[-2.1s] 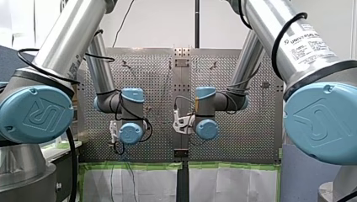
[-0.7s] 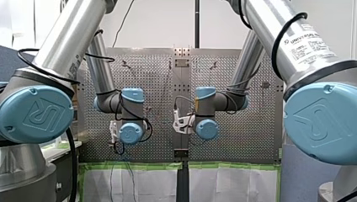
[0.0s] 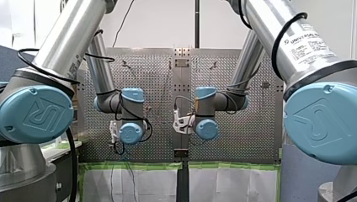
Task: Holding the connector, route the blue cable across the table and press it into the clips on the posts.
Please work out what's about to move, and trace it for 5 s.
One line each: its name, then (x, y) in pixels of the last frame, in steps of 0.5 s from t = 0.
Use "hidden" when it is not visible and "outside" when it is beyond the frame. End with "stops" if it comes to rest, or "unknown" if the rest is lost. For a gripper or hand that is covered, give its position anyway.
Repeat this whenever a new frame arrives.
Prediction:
blue cable with connector: (123, 175) (123, 175) (123, 175) (123, 175) (123, 175) (123, 175) (123, 175) (123, 175) (123, 171) (123, 168) (123, 163)
robot's left gripper: (145, 122) (145, 122) (145, 122) (145, 122) (145, 122) (145, 122) (142, 130) (140, 135) (138, 126) (136, 109) (129, 98)
robot's right gripper: (191, 120) (191, 120) (191, 120) (191, 120) (191, 120) (191, 121) (193, 130) (194, 140) (188, 125) (179, 101) (171, 90)

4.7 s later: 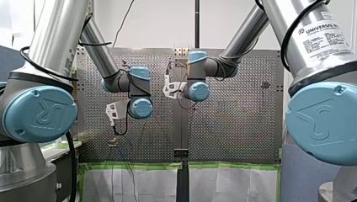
blue cable with connector: (123, 166) (123, 161) (123, 154) (123, 148) (122, 145) (121, 144) stops
robot's left gripper: (134, 104) (125, 94) (123, 80) (119, 61) (115, 57) (112, 65) (110, 64) (107, 63) (114, 62) (118, 63) (117, 64)
robot's right gripper: (177, 91) (167, 88) (162, 83) (158, 75) (153, 71) (150, 65) (151, 69) (151, 71) (150, 67) stops

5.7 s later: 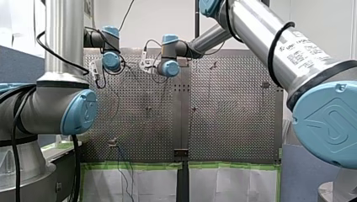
robot's left gripper: (117, 65) (113, 66) (111, 63) (112, 69) (110, 72) (108, 71) (104, 74) (114, 66) (122, 60) (127, 62) (131, 59)
robot's right gripper: (150, 68) (153, 69) (154, 67) (156, 64) stops

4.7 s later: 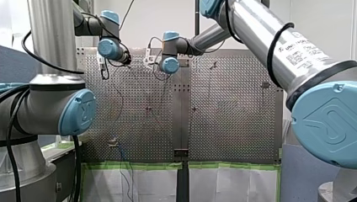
blue cable with connector: (122, 141) (122, 141) (122, 141) (121, 141) (122, 143) (127, 146) (132, 153) (133, 150) (134, 145) (135, 140) (135, 137)
robot's left gripper: (129, 58) (132, 61) (134, 64) (133, 66) (132, 70) (129, 75) (133, 92) (133, 98) (134, 108) stops
robot's right gripper: (157, 65) (157, 65) (157, 65) (157, 65) (158, 69) (160, 80) (162, 90) (163, 101) (162, 108) (163, 109) (168, 109)

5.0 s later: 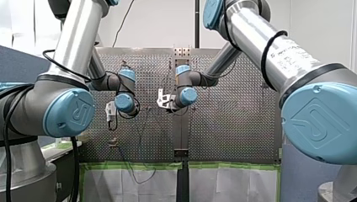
blue cable with connector: (135, 137) (135, 136) (135, 135) (135, 134) (135, 133) (136, 133) (136, 132) (137, 130) stops
robot's left gripper: (135, 110) (137, 107) (140, 110) (139, 106) (137, 108) (134, 112) (139, 104) (153, 100) (157, 103) (157, 108) (158, 104)
robot's right gripper: (168, 109) (171, 109) (174, 109) (178, 108) (180, 108) (181, 107) stops

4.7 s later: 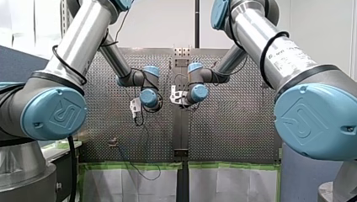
blue cable with connector: (137, 129) (137, 129) (137, 129) (137, 128) (137, 123) (138, 117) (137, 112) (137, 109) stops
robot's left gripper: (157, 104) (159, 107) (159, 109) (158, 108) (158, 98) (158, 86) (160, 72) (162, 59) (163, 64) stops
robot's right gripper: (181, 105) (181, 105) (180, 105) (181, 104) (182, 90) (188, 81) (188, 66) (188, 58) (188, 60) (190, 62) (192, 63)

